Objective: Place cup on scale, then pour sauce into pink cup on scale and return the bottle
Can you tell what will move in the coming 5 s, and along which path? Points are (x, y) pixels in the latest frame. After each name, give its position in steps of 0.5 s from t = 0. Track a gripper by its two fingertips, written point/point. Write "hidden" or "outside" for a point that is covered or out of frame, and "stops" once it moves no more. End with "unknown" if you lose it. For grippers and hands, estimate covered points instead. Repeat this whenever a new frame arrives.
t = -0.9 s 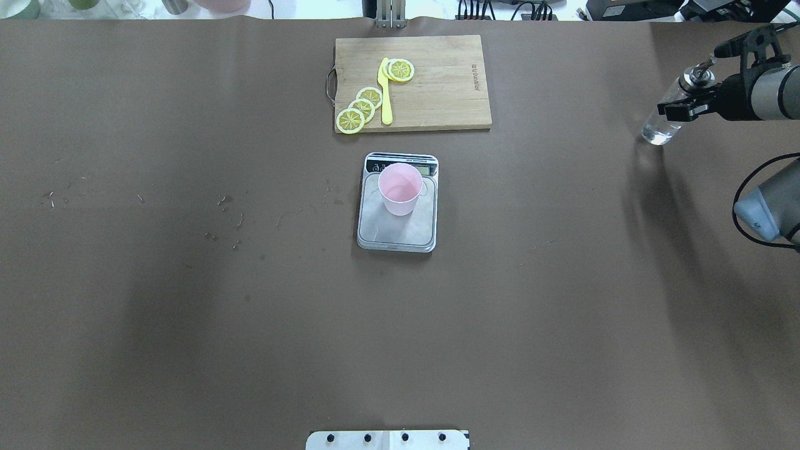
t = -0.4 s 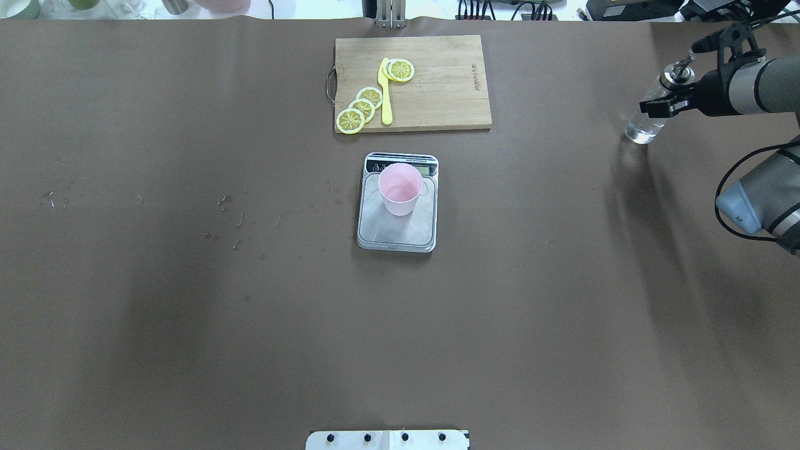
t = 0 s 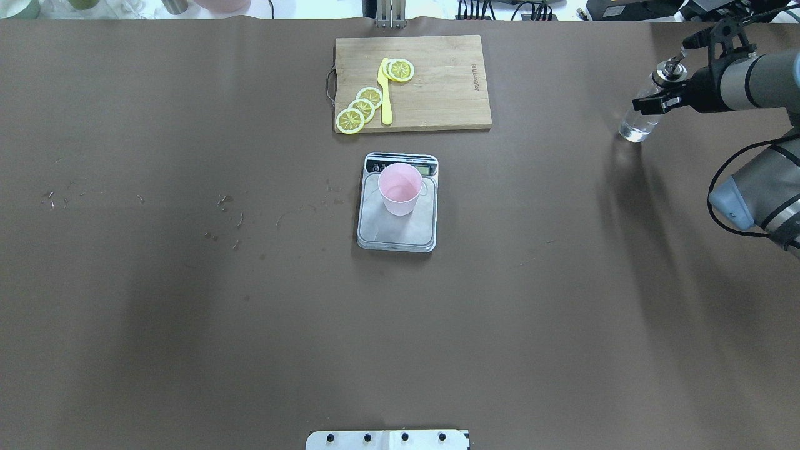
clear glass sauce bottle with metal spout: (651, 103) (645, 105) (642, 107) (640, 110) stops
robot's right gripper: (635, 105)/(660, 94) (629, 107)/(655, 95) (626, 108)/(652, 97) (625, 108)/(651, 96) (623, 110)/(658, 94) (625, 114)/(662, 97) (640, 125)/(676, 107) (661, 142)/(698, 124) (690, 163)/(729, 144) (760, 145)/outside outside

